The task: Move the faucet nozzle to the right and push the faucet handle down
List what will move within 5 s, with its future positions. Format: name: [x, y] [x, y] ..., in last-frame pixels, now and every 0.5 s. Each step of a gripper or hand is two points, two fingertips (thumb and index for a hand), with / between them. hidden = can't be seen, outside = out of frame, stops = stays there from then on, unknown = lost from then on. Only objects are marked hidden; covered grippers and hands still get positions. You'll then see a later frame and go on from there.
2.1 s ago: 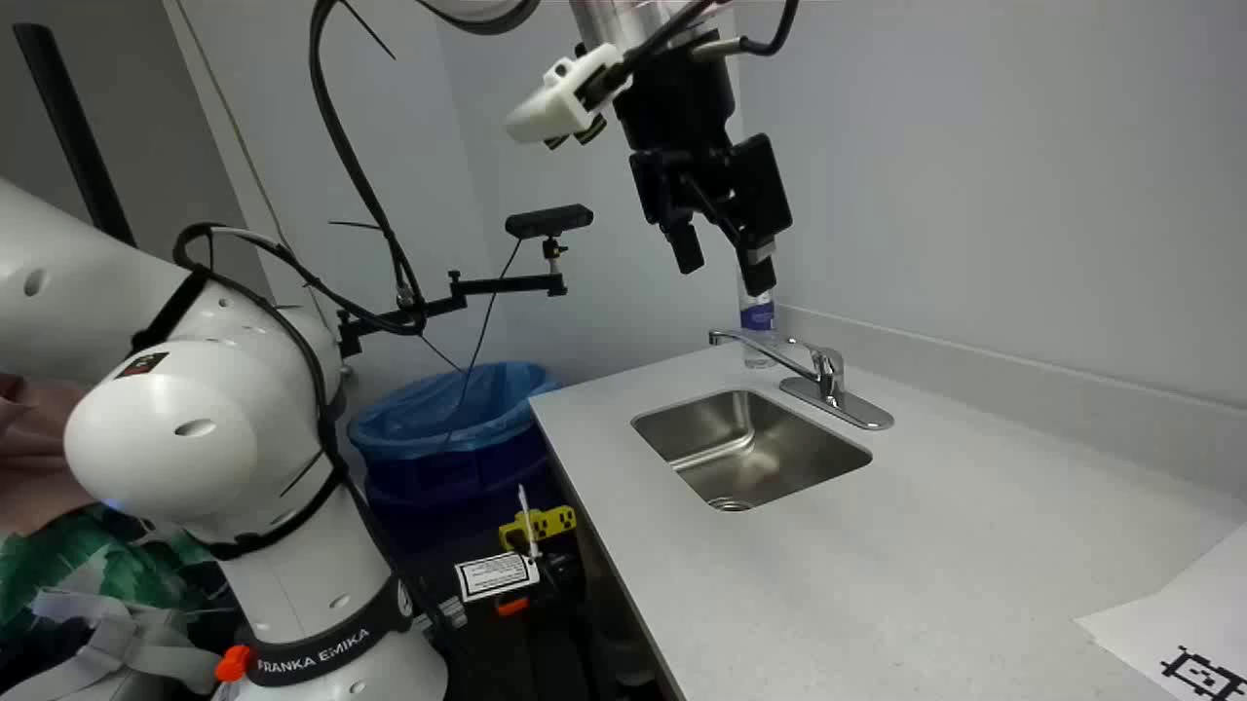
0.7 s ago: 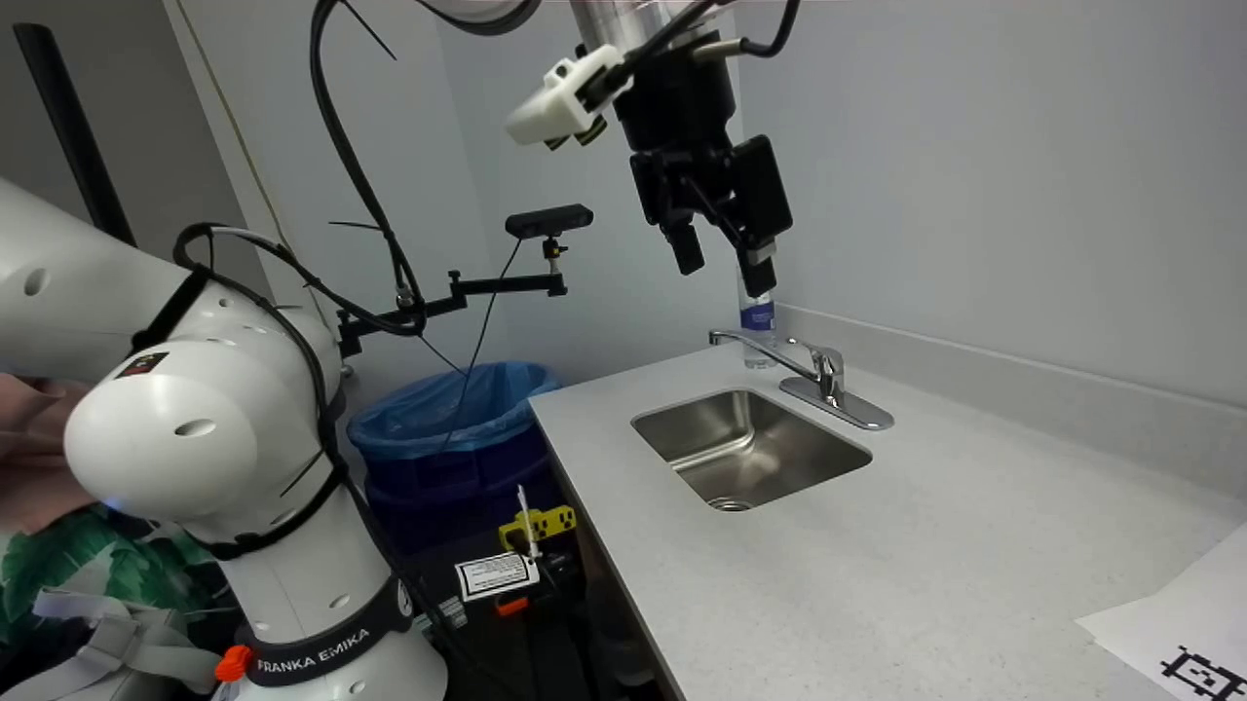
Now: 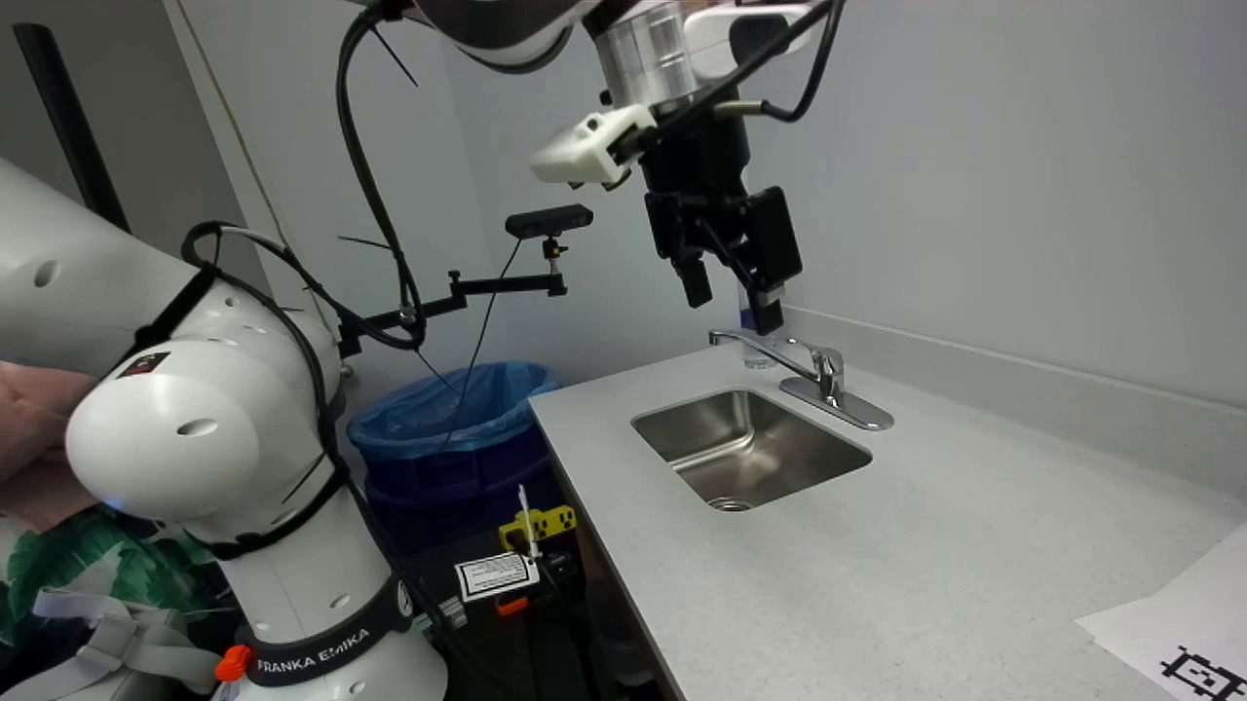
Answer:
gripper: [769, 327]/[705, 304] [774, 381]/[710, 354] [785, 397]/[721, 375] [815, 400]/[749, 383] [819, 403]/[753, 386] [816, 404]/[750, 387] [797, 400]/[735, 386] [794, 391]/[737, 379] [801, 382]/[750, 368] [799, 372]/[753, 358] [791, 361]/[750, 344]

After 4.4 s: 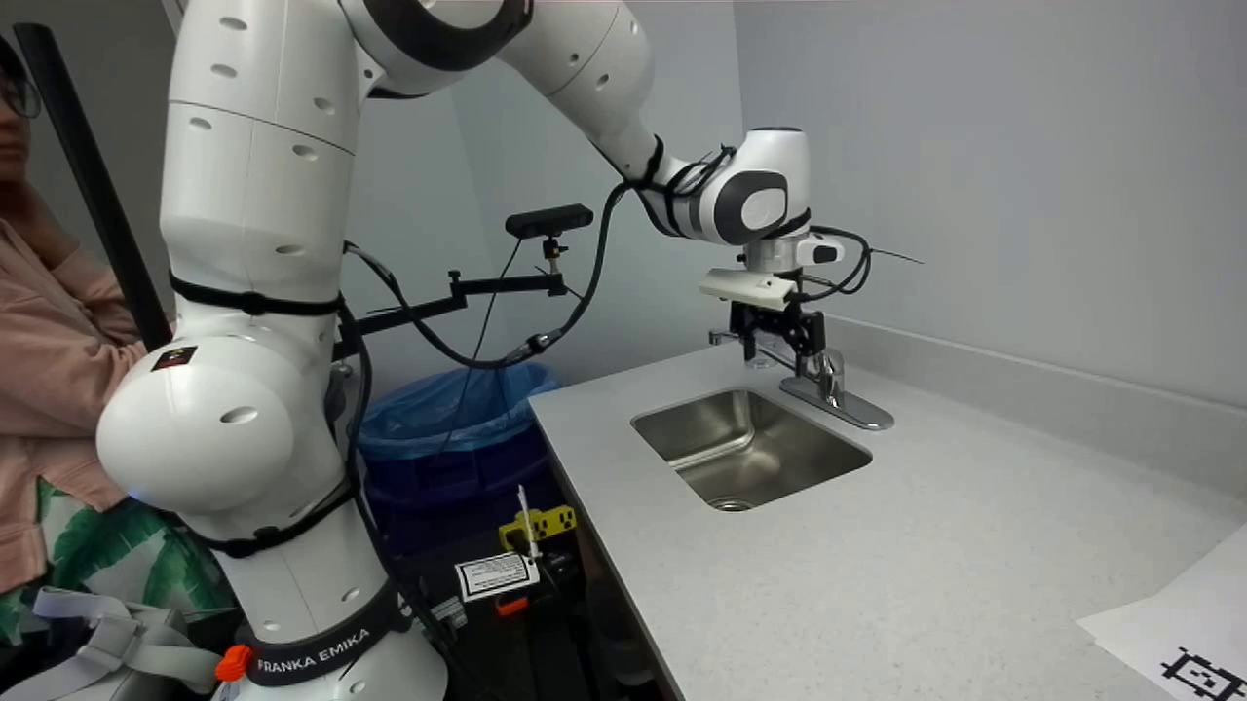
chrome faucet nozzle: [762, 350] [762, 350] [762, 350] [762, 350] [762, 350] [762, 352] [762, 355] [763, 359] [778, 369] [798, 376] [813, 378]
gripper: [800, 374]/[752, 360] [792, 364]/[750, 347] [795, 349]/[757, 331] [782, 352]/[747, 332] [776, 353]/[742, 332] [772, 356]/[739, 335] [771, 358]/[737, 337] [772, 368]/[737, 347] [795, 390]/[754, 372] [834, 408]/[784, 398] [866, 402]/[811, 400]

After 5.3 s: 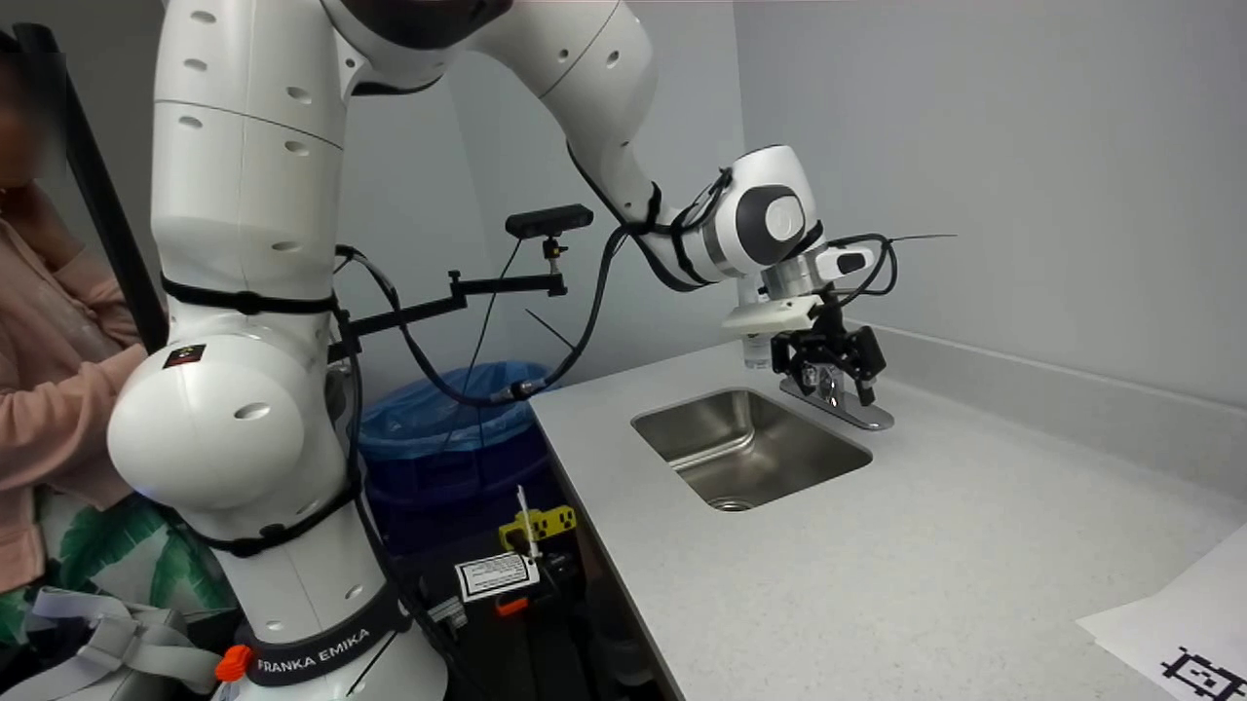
human hand: outside outside outside [56, 228]/[64, 263] [28, 243]/[45, 270] [12, 255]/[34, 277] outside outside outside outside outside
gripper: [867, 402]/[813, 399] [841, 391]/[790, 384] [825, 346]/[774, 343] [804, 296]/[753, 294] [789, 267]/[737, 265] [782, 260]/[729, 258] [782, 278]/[728, 276] [799, 287]/[743, 287] [811, 292]/[757, 292] [821, 295]/[769, 299] [834, 315]/[782, 322]

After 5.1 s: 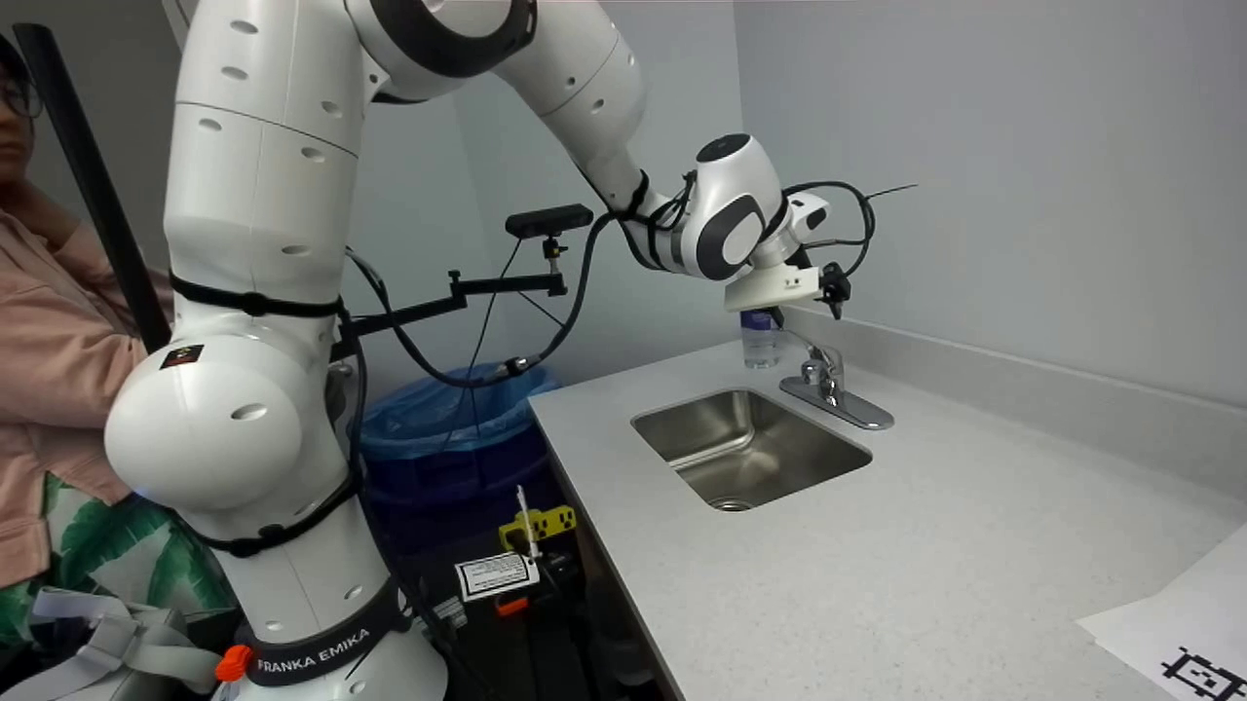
human hand: outside outside outside outside outside outside [85, 223]/[106, 247] [82, 246]/[96, 278] [78, 275]/[97, 300] [78, 287]/[103, 305] [101, 331]/[132, 352]
gripper: [835, 315]/[783, 323] [841, 314]/[789, 325] [844, 327]/[792, 336] [849, 333]/[796, 341] [848, 332]/[795, 338] [846, 300]/[794, 309] [846, 265]/[792, 275] [826, 268]/[772, 271] [814, 290]/[759, 286] [816, 301]/[759, 295] [815, 304]/[758, 298]

